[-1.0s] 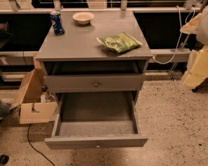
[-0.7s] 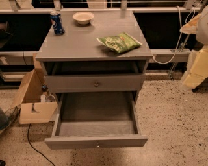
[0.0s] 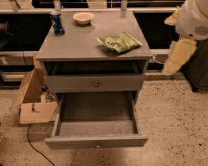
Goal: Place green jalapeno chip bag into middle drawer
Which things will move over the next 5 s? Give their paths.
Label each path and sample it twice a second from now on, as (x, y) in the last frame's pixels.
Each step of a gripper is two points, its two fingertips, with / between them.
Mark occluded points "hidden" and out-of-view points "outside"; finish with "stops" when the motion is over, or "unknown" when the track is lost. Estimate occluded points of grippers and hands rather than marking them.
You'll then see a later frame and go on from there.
green jalapeno chip bag: (120, 43) (120, 43) (120, 43) (120, 43) (120, 43) (120, 43) (120, 43) (120, 43) (119, 42) (120, 40) (123, 35)
robot gripper with yellow fingers: (166, 73)/(165, 22) (150, 62)/(152, 18) (145, 58)/(147, 17) (139, 57)/(142, 19) (131, 54)/(135, 19) (119, 55)/(127, 24) (113, 55)/(122, 28) (112, 54)/(120, 32) (112, 49)/(116, 37) (115, 43)/(117, 36) (119, 33)/(121, 29)

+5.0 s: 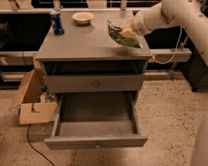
green jalapeno chip bag: (123, 35) (125, 33) (123, 39) (119, 50) (115, 60) (110, 82) (108, 91) (108, 97) (106, 109) (104, 113) (103, 116)
robot gripper with yellow fingers: (119, 33)/(121, 29) (123, 31)/(125, 27) (121, 38)/(123, 33) (117, 48)/(119, 43) (113, 58)/(115, 53) (108, 80)/(109, 75) (105, 89)/(107, 85) (105, 95)/(107, 91) (104, 108)/(105, 104) (102, 111)/(104, 108) (101, 114)/(103, 111)

